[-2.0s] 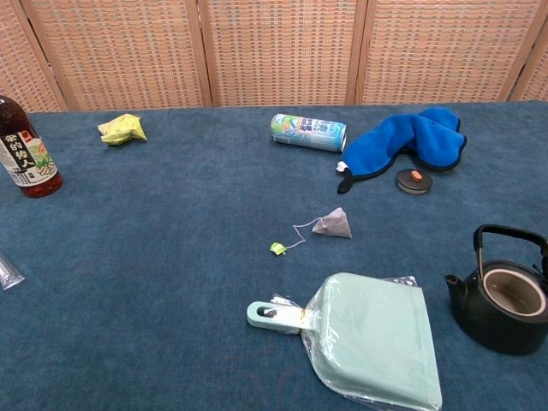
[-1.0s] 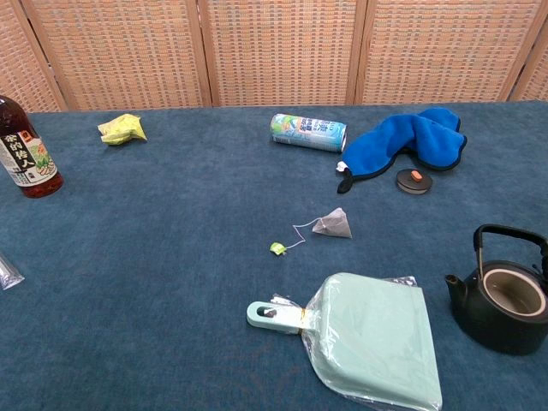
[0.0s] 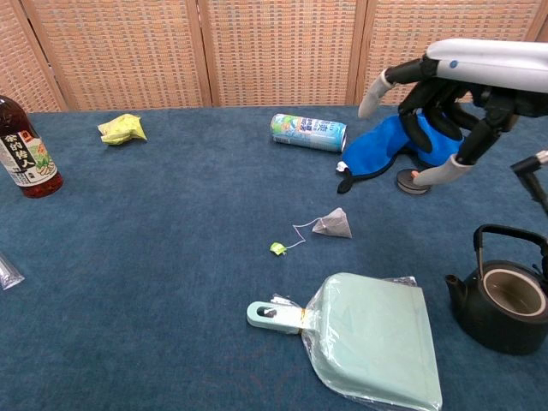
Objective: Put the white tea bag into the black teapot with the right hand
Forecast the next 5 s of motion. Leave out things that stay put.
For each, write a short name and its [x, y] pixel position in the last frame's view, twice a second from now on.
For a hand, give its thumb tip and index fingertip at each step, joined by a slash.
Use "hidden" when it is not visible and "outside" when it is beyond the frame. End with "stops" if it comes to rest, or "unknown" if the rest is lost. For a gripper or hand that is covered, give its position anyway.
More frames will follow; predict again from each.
right robot hand: [415, 180]/[363, 115] [331, 202]/[301, 168] [315, 216]/[299, 196] [308, 231]/[293, 212] [298, 242]/[283, 225] [290, 249]/[276, 233] [288, 254]/[274, 239] [286, 258]/[273, 245] [280, 255]/[274, 247] [274, 250]/[272, 248] [268, 248]/[269, 249]

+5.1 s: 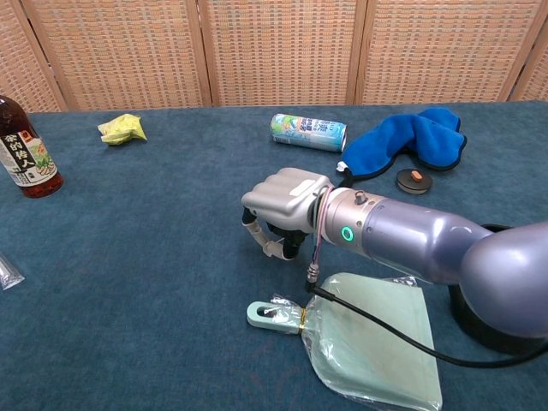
white tea bag: [332, 225] [332, 225] [333, 225] [331, 228] [333, 241] [363, 242] [401, 252] [462, 246] [484, 231] [517, 251] [546, 250]
right robot hand: [266, 248]/[268, 249] [265, 240]/[267, 242] [276, 208]/[277, 211] [311, 162]/[312, 168] [344, 147]/[342, 151] [389, 128]/[384, 130] [444, 115]/[438, 118] [515, 103]/[505, 105] [546, 107]/[546, 104] outside outside

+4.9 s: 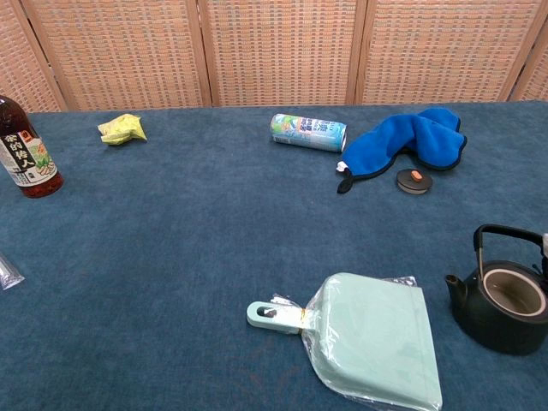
white tea bag: [546, 246] [543, 265] [521, 270] [510, 291] stops
right robot hand: outside outside outside [546, 179]/[546, 178] [546, 202]/[542, 199] [546, 228]/[546, 223] outside outside [536, 207]/[495, 225] [526, 220]/[480, 257] [544, 249]/[503, 282]

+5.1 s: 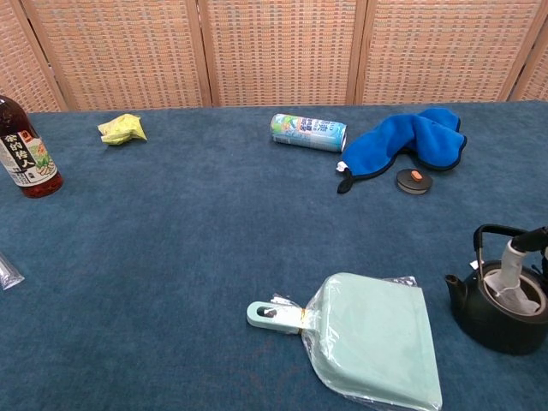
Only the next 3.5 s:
right robot hand: [546, 254]/[508, 287] [546, 270]/[517, 295] [540, 267]/[509, 298] [546, 241]/[513, 263] [546, 206]/[528, 201] [546, 180]/[545, 139] outside outside

